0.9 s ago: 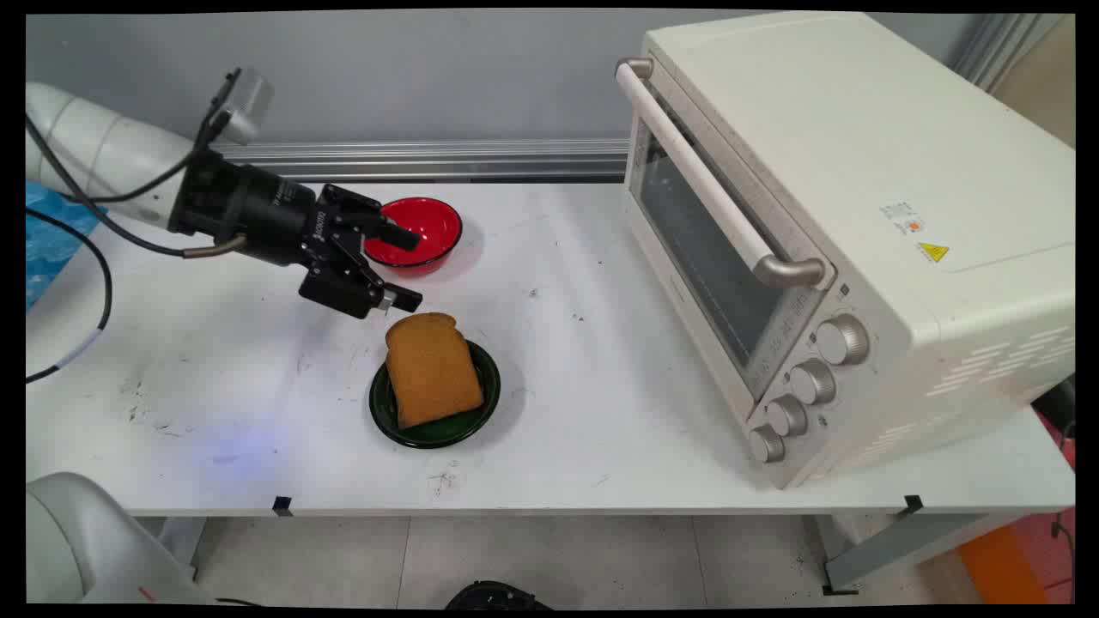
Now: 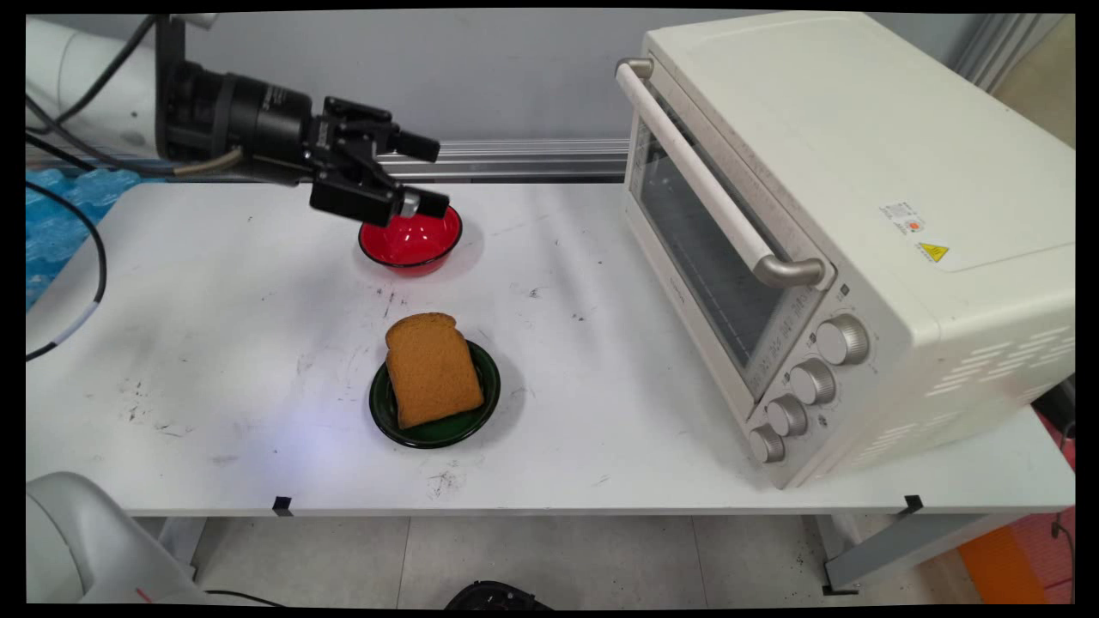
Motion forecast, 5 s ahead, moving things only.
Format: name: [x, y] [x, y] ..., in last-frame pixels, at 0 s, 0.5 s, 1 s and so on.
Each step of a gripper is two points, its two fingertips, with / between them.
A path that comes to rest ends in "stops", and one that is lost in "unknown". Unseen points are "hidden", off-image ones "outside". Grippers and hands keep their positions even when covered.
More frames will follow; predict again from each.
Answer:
toaster oven glass door with handle: [709, 227] [709, 227] [709, 227] [709, 227] [709, 227] [709, 227] [709, 227] [709, 227] [709, 227] [704, 228] [679, 237]
black two-finger gripper: [446, 206]/[438, 151] [484, 160]/[470, 109] [532, 113]/[510, 67] [582, 87]/[553, 45] [631, 84]/[596, 41] [676, 87]/[638, 45] [695, 94]/[659, 54] [694, 109]/[662, 70] [690, 125]/[661, 86] [678, 136]/[652, 96] [648, 168]/[626, 126]

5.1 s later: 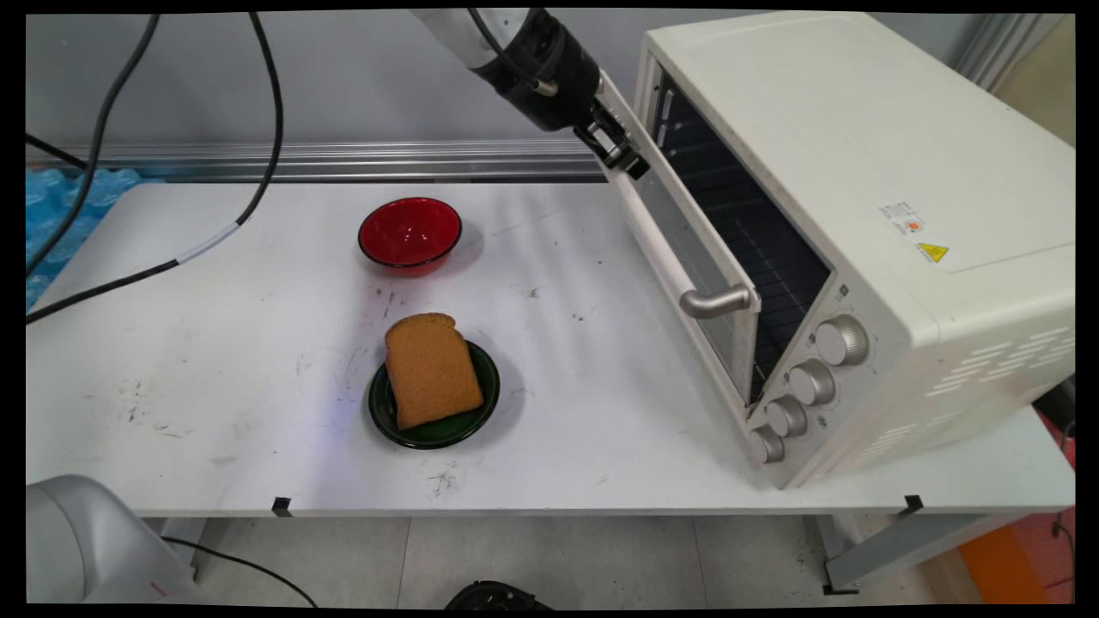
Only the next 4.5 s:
toaster oven glass door with handle: [675, 239] [659, 245] [649, 251] [639, 258] [630, 266] [625, 273] [619, 280] [613, 287] [608, 294] [606, 299]
black two-finger gripper: [644, 173]/[622, 130] [625, 194]/[604, 151] [614, 214]/[595, 170] [603, 233]/[585, 188] [591, 249]/[574, 204] [585, 262]/[568, 218] [579, 275]/[562, 231] [573, 283]/[556, 240] [568, 291]/[551, 248] [565, 297]/[548, 254]

